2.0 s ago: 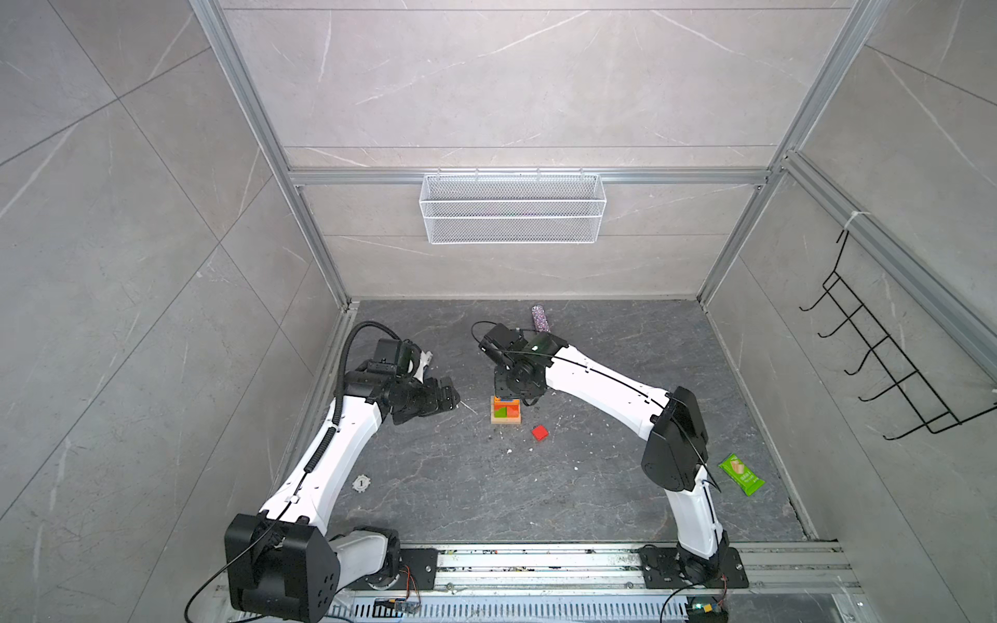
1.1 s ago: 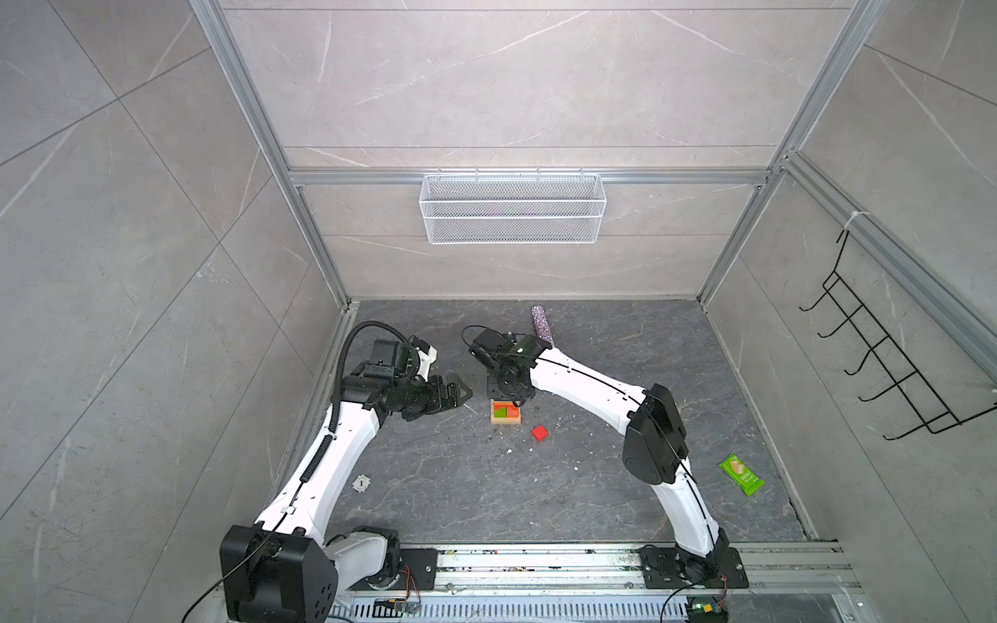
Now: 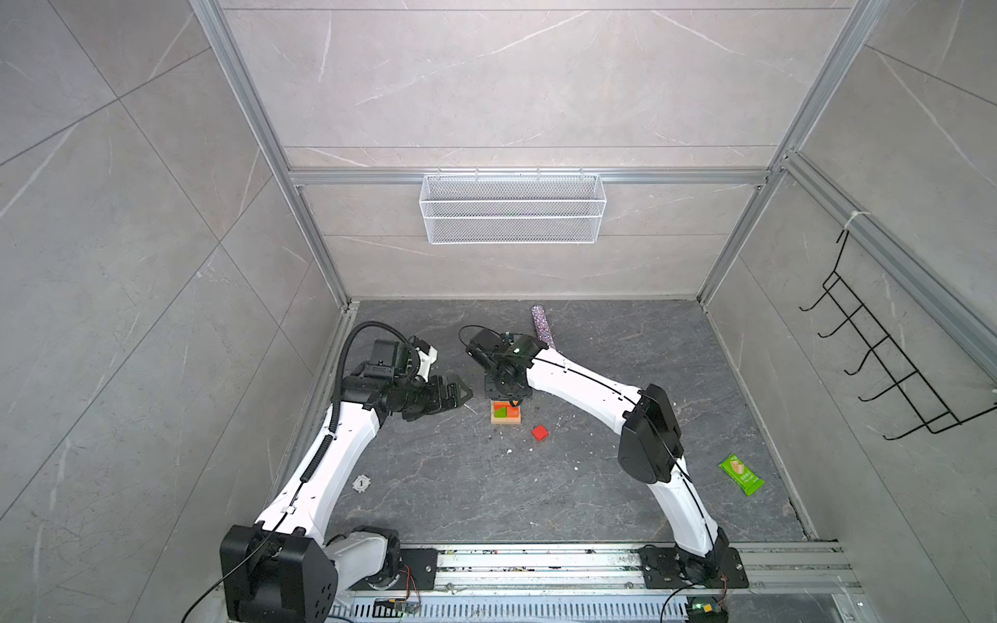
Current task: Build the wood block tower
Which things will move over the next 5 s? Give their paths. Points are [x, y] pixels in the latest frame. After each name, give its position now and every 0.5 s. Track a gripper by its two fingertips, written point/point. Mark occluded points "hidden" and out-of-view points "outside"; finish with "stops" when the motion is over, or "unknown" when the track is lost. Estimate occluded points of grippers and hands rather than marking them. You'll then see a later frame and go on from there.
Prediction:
right gripper: [498, 391]/[513, 391] [498, 391]/[513, 391] [497, 392]/[515, 392] [495, 397]/[527, 397] [510, 413]/[539, 409] [524, 428]/[551, 422] [529, 436]/[555, 427] [528, 437]/[553, 428] [533, 436]/[545, 430] [533, 436]/[545, 430] [537, 425]/[551, 421]

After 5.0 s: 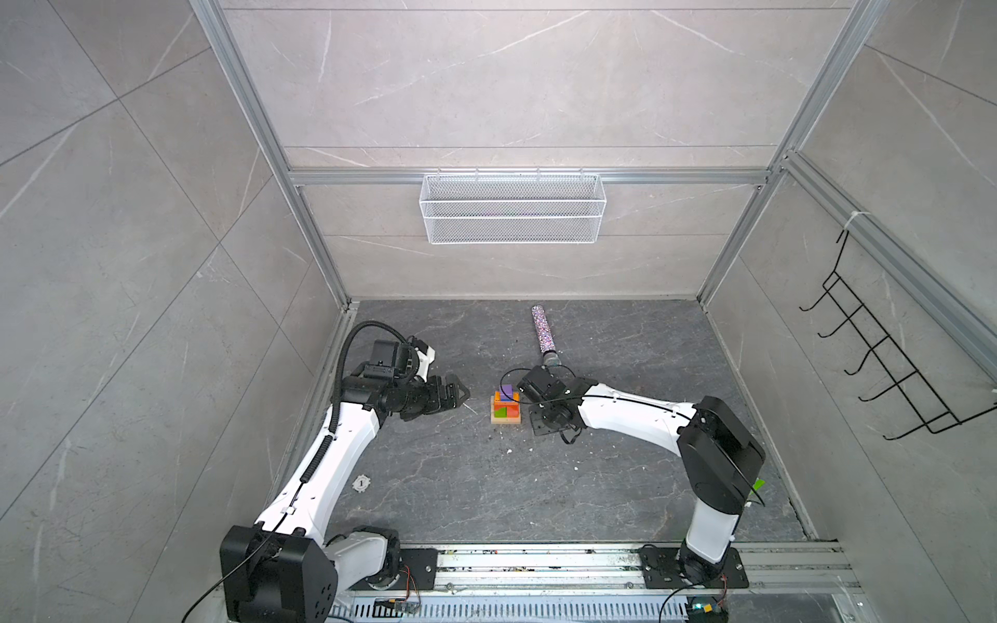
right gripper: [537, 425]/[551, 421] [535, 406]/[549, 403] [526, 390]/[540, 388] [509, 385]/[523, 385] [506, 385]/[520, 385] stops

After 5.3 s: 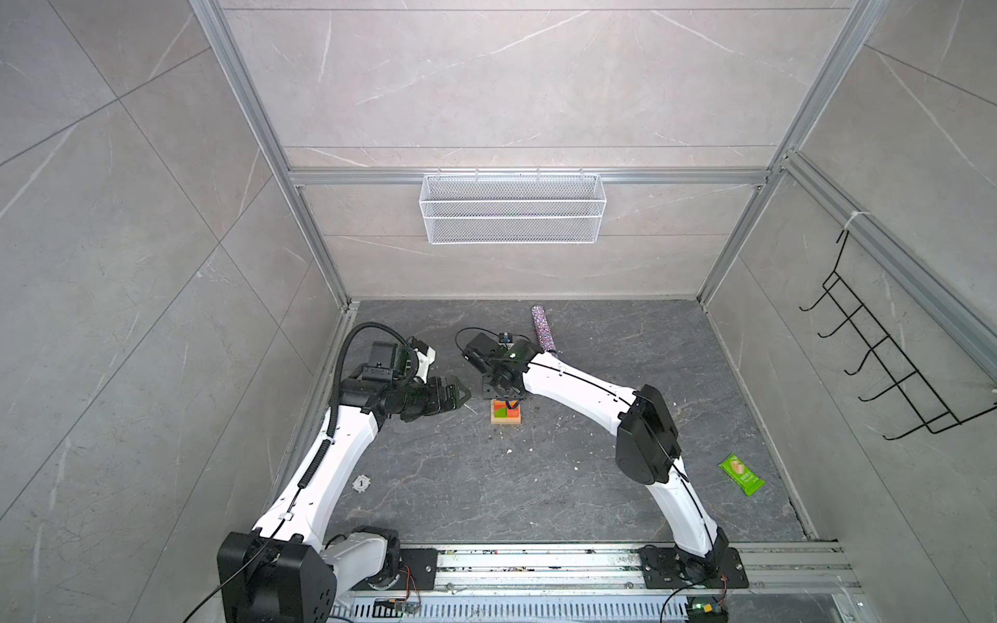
right gripper: [498, 388]/[513, 388] [498, 388]/[513, 388] [498, 388]/[513, 388] [498, 388]/[513, 388] [498, 388]/[513, 388] [498, 388]/[513, 388] [498, 388]/[513, 388] [498, 388]/[513, 388] [498, 388]/[513, 388] [490, 384]/[518, 384] [504, 375]/[540, 375]

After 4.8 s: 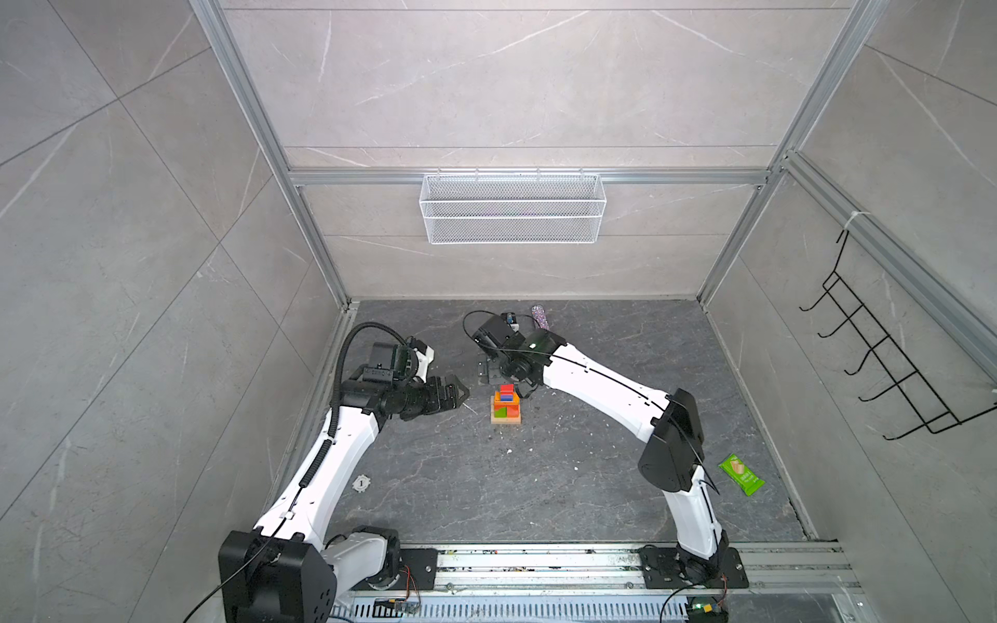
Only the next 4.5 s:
left gripper: [469, 391]/[469, 396] [446, 389]/[446, 395] [431, 398]/[431, 403] [417, 410]/[417, 415] stops
right gripper: [484, 382]/[522, 382] [551, 374]/[586, 374] [597, 385]/[631, 385] [623, 398]/[657, 398] [633, 404]/[667, 404] [631, 403]/[665, 403] [626, 401]/[661, 401] [628, 403]/[662, 403] stops

